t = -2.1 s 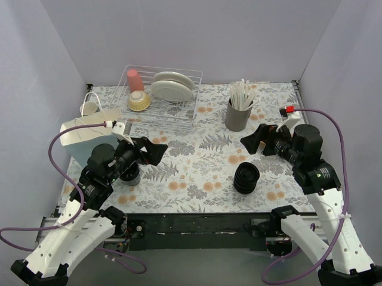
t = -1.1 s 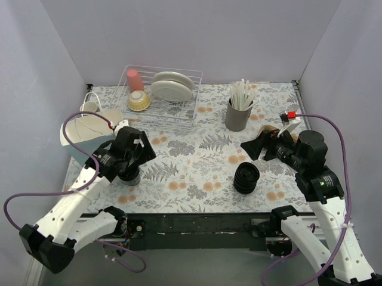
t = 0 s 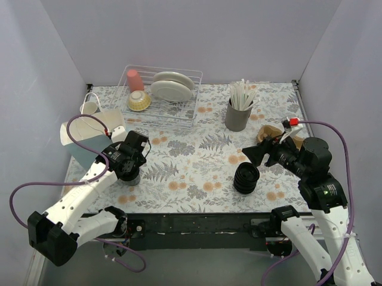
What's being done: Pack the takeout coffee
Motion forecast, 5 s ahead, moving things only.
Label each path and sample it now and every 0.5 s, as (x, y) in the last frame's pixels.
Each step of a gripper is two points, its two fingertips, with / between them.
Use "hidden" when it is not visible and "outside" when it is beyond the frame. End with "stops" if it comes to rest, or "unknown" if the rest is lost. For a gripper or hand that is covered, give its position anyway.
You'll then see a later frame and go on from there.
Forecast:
dark translucent coffee cup: (130, 173) (130, 173) (130, 173) (130, 173) (131, 174) (131, 174) (131, 172) (132, 166) (133, 152) (154, 139) (184, 150)
robot's left gripper: (133, 163)/(139, 159) (133, 162)/(138, 159) (134, 162)/(138, 159) (134, 163)/(138, 160) (136, 163)/(137, 162) (135, 164)/(136, 163) (135, 162)/(137, 162) (136, 154)/(137, 153) (137, 143)/(139, 143) (160, 130)/(161, 130) (191, 142)/(192, 142)
robot's right gripper: (243, 148)/(257, 143) (243, 147)/(257, 142) (243, 146)/(257, 142) (244, 146)/(258, 142) (244, 146)/(258, 141) (244, 146)/(259, 141) (244, 146)/(259, 141) (244, 146)/(259, 141) (245, 145)/(259, 140) (247, 144)/(261, 140) (252, 145)/(267, 142)

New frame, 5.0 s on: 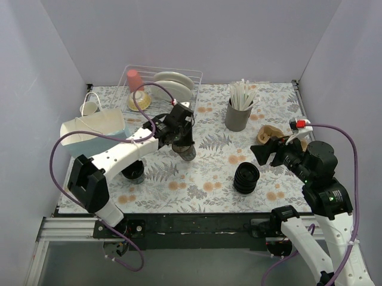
dark translucent coffee cup: (184, 150) (189, 158) stops
black cup lid: (248, 173) (248, 173) (248, 173) (248, 173) (248, 173) (248, 173) (248, 173) (249, 171) (244, 155) (233, 149) (229, 154)
robot's left gripper: (191, 142)/(192, 142) (197, 157)/(207, 158) (190, 138)/(213, 142) (165, 152)/(187, 158) (172, 153)/(193, 160) (172, 154)/(193, 161) (172, 153)/(193, 161) (170, 154)/(191, 161) (177, 154)/(195, 163) (196, 151)/(203, 165) (217, 151)/(221, 161)
robot's right gripper: (252, 145)/(267, 142) (253, 146)/(269, 142) (250, 156)/(258, 154) (241, 171)/(248, 171) (240, 170)/(247, 170) (239, 171)/(247, 171) (237, 173)/(245, 172) (240, 171)/(241, 171) (235, 156)/(236, 155) (231, 151)/(231, 150) (230, 156)/(230, 155)

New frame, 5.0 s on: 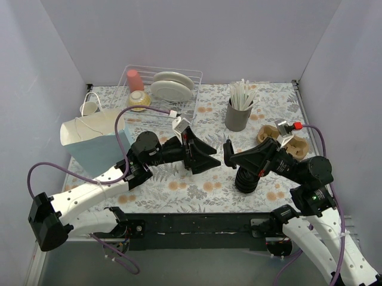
black cup lid: (229, 154) (230, 155) (231, 154) (221, 151) (194, 148) (190, 156) (189, 155) (189, 155) (192, 151) (192, 150) (193, 148)
robot's left gripper: (217, 151)/(221, 162) (225, 152)/(226, 161) (230, 159)/(231, 161) (222, 154)/(223, 155) (197, 150)/(199, 151) (195, 157)/(197, 158) (193, 157)/(195, 158) (194, 157)/(195, 158) (197, 153)/(199, 153) (197, 153)/(198, 153) (198, 149)/(200, 150)
robot's right gripper: (230, 156)/(230, 155) (231, 156)/(231, 155) (232, 155)/(232, 154) (236, 155)/(239, 151) (238, 158)/(250, 154) (244, 158)/(258, 153) (246, 158)/(260, 153) stops

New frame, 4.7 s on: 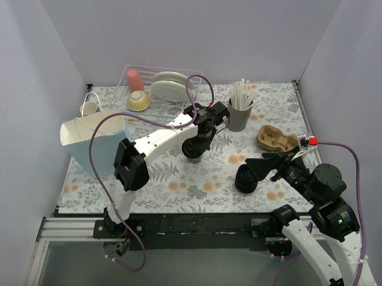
robot's left gripper: (198, 150)/(200, 151) (198, 150)/(200, 151) (198, 147)/(201, 148) (197, 143)/(203, 146) (184, 132)/(201, 137) (169, 133)/(186, 133) (168, 143)/(184, 144) (168, 147)/(183, 149) (169, 148)/(184, 149) (167, 148)/(182, 148) (170, 141)/(183, 141)
robot's right gripper: (246, 158)/(261, 153) (247, 158)/(261, 153) (246, 157)/(261, 153) (245, 157)/(260, 153) (232, 152)/(245, 150) (207, 148)/(219, 148) (198, 142)/(210, 140) (194, 144)/(205, 140) (194, 144)/(201, 141) (194, 143)/(199, 140) (190, 143)/(195, 139)

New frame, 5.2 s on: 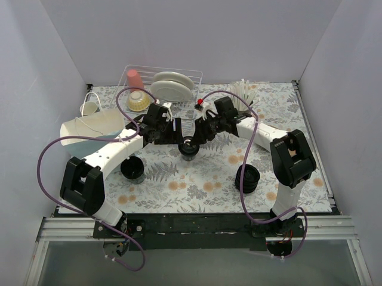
robot's left gripper: (169, 142)/(183, 141) (171, 143)/(183, 142) (173, 145)/(184, 143) (174, 150)/(185, 147) (175, 154)/(185, 150) (175, 154)/(185, 150) (173, 147)/(184, 144) (174, 148)/(181, 146) (173, 149)/(180, 146) (174, 150)/(180, 148) (177, 151)/(181, 150)
robot's right gripper: (191, 144)/(195, 141) (191, 146)/(195, 143) (192, 146)/(198, 142) (196, 142)/(205, 140) (193, 146)/(203, 144) (190, 147)/(196, 145) stops

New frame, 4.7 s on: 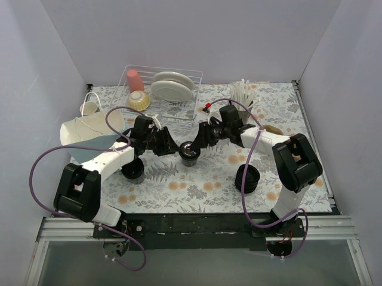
robot's left gripper: (175, 152)/(180, 149) (179, 150)/(181, 149) (180, 151)/(182, 150) (181, 152)/(183, 151) (174, 152)/(182, 148) (174, 150)/(185, 146) (180, 155)/(191, 152) (185, 154)/(193, 152) (185, 154)/(195, 151) (183, 153)/(194, 149) (181, 148)/(192, 145)
robot's right gripper: (191, 147)/(195, 146) (192, 148)/(196, 146) (195, 148)/(199, 147) (196, 148)/(199, 147) (197, 148)/(200, 147) stops

